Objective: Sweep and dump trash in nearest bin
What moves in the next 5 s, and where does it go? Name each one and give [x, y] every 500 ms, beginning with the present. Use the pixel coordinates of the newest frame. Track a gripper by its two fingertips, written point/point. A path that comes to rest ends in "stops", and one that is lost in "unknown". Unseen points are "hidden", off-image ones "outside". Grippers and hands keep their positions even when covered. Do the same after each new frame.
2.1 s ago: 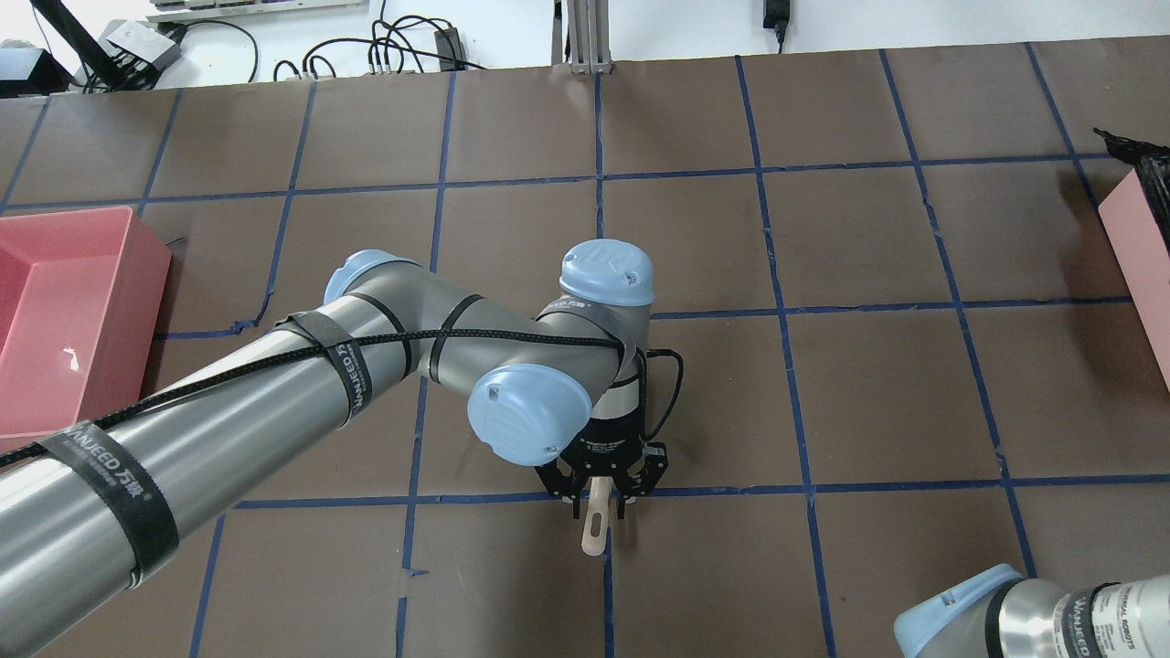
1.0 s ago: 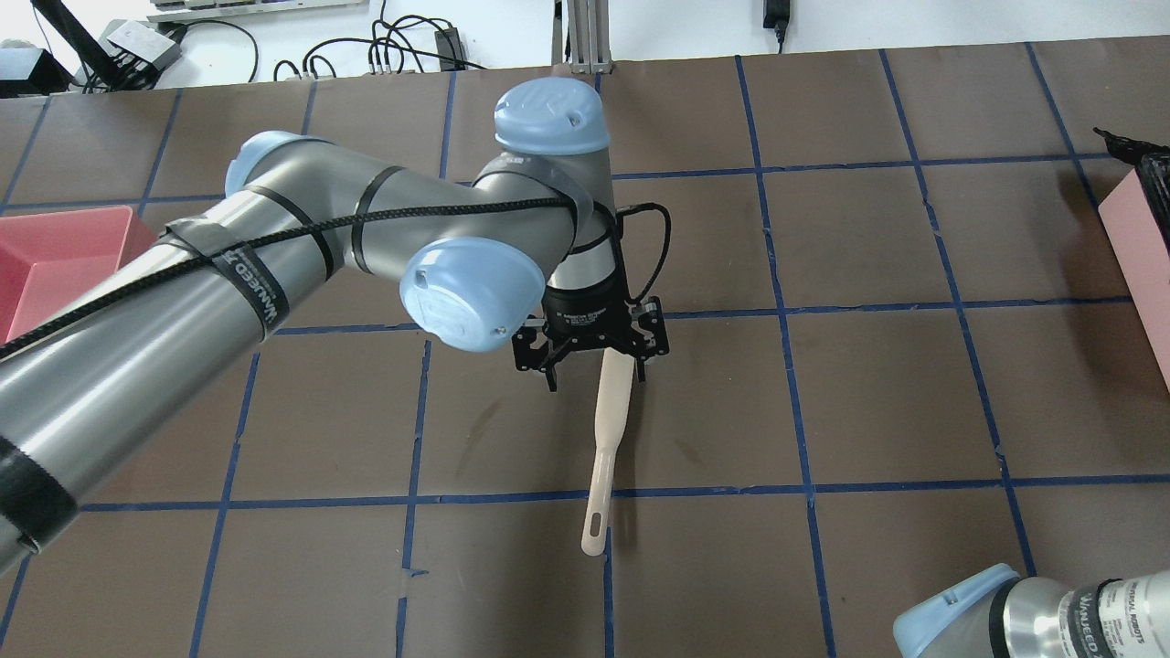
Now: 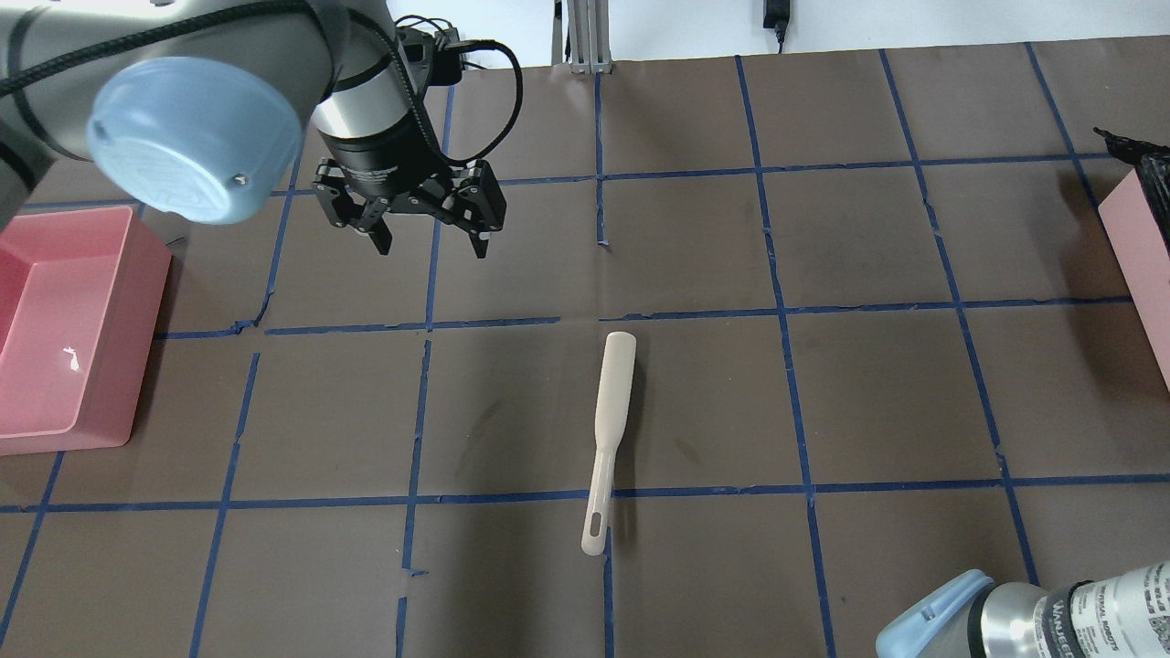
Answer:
white plastic dustpan: hidden hidden hidden hidden hidden [1097, 84] [1027, 88] [899, 108] [790, 140] [703, 165] [615, 190]
robot's left gripper: [396, 249]/[483, 251] [370, 244]/[461, 251] [350, 242]/[442, 246] [322, 248]/[416, 258] stops
robot's right gripper: outside outside outside outside outside outside outside [995, 162]/[1017, 146] [839, 199]/[864, 188] [709, 233]/[733, 223] [641, 253]/[664, 247]

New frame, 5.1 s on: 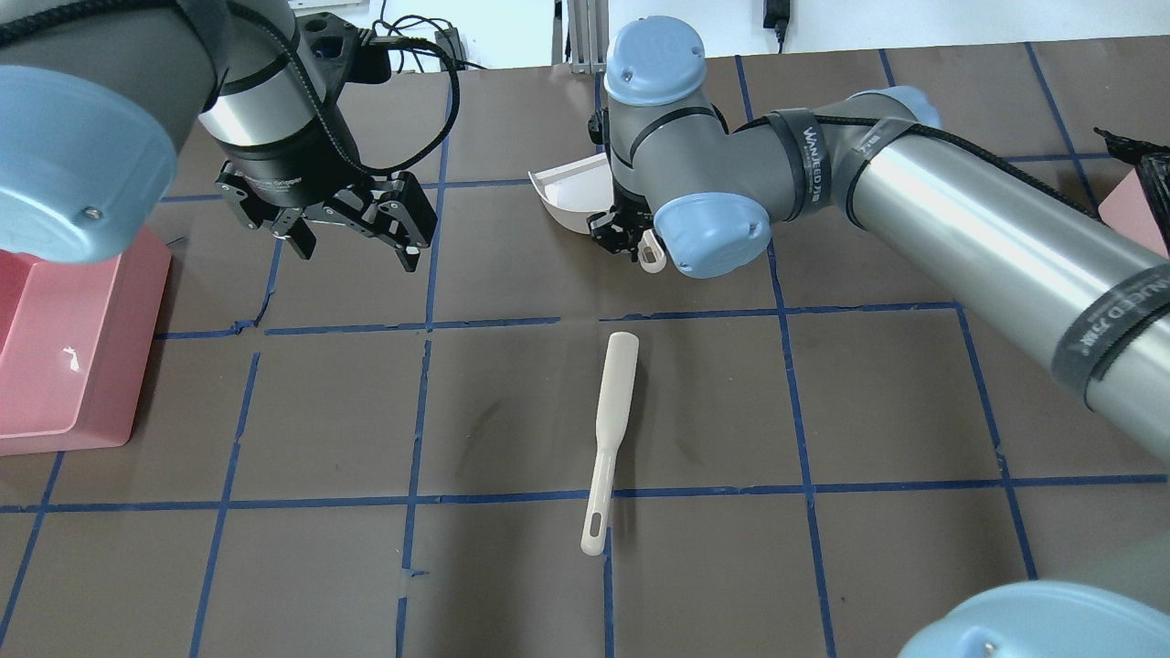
robot's right gripper: [635, 256]/[658, 250] [613, 259]/[637, 255] [606, 267]/[629, 264] [603, 268]/[630, 265] [607, 239]/[668, 234] [687, 198]/[761, 189] [768, 174]/[859, 165] [790, 197]/[888, 187] [808, 177]/[907, 170] [825, 168]/[926, 164] [825, 169]/[926, 164]

